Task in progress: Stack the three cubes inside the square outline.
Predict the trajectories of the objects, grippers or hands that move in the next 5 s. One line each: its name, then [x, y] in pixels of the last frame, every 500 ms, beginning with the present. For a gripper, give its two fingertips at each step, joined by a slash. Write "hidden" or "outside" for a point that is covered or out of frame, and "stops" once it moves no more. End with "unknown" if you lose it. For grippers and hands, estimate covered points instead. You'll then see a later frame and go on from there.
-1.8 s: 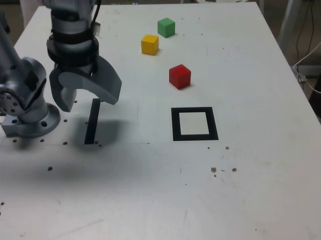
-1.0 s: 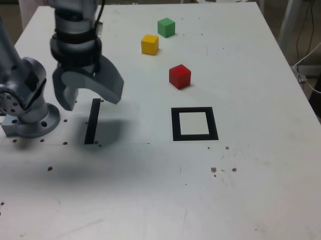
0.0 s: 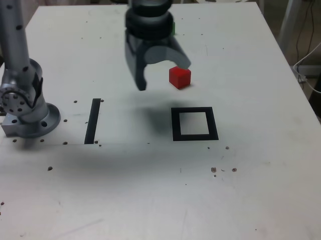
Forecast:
red cube: [180, 76] [180, 76] [180, 76] [180, 76] [177, 77] [174, 79] stops
gripper: [182, 77]/[142, 82] [192, 75]/[158, 81] [195, 77]/[167, 81] [182, 82]/[170, 83] [181, 82]/[170, 83] [184, 85]/[172, 86] [196, 89]/[157, 89] [194, 79]/[156, 81] [195, 76]/[161, 77] [190, 86]/[161, 85] [177, 88]/[163, 88]

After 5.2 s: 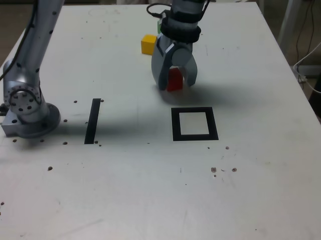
red cube: [173, 80] [173, 80] [182, 91] [188, 108] [192, 117] [194, 119] stops
gripper: [176, 88]/[164, 87] [179, 89]/[168, 88] [188, 101]/[175, 100] [194, 121]/[180, 120] [213, 128]/[182, 125] [221, 128]/[179, 124] [201, 97]/[161, 93] [177, 68]/[139, 61] [168, 47]/[132, 38] [162, 51]/[129, 41] [162, 58]/[135, 50]

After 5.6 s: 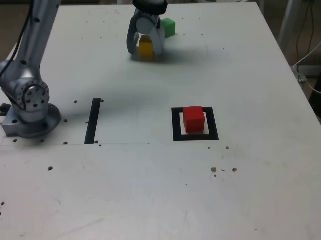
yellow cube: [147, 46] [144, 46] [148, 42] [160, 56] [175, 75] [185, 88] [190, 96] [194, 103] stops
gripper: [147, 56]/[138, 53] [147, 57]/[138, 54] [152, 52]/[142, 49] [166, 69]/[154, 67] [181, 88]/[168, 86] [191, 110]/[178, 108] [197, 115]/[184, 113] [200, 117]/[185, 115] [222, 122]/[179, 114] [221, 109]/[176, 102] [194, 64]/[154, 59]

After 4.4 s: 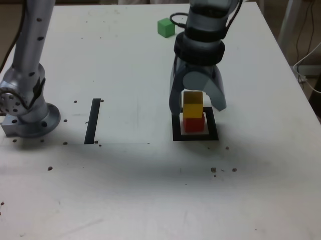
green cube: [166, 28] [166, 28] [166, 28] [166, 28] [166, 28] [167, 28] [167, 28] [167, 28] [168, 27] [172, 24] [177, 26]
gripper: [224, 115]/[179, 108] [199, 72]/[158, 67] [180, 37]/[144, 36] [181, 25]/[150, 27] [186, 24]/[157, 26] [187, 29]/[161, 31] [179, 34]/[164, 35] [171, 34]/[163, 35] [172, 34]/[164, 34] [178, 30]/[168, 30] [182, 32]/[171, 32]

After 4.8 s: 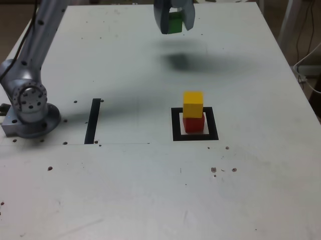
green cube: [174, 23] [181, 32] [181, 50] [187, 70] [192, 86] [194, 88] stops
gripper: [180, 31]/[169, 31] [187, 43]/[174, 42] [188, 63]/[174, 61] [193, 87]/[178, 86] [198, 99]/[183, 97] [200, 101]/[186, 99] [219, 103]/[184, 98] [229, 102]/[182, 96] [207, 68]/[158, 66] [147, 76]/[99, 71] [126, 98]/[81, 94]

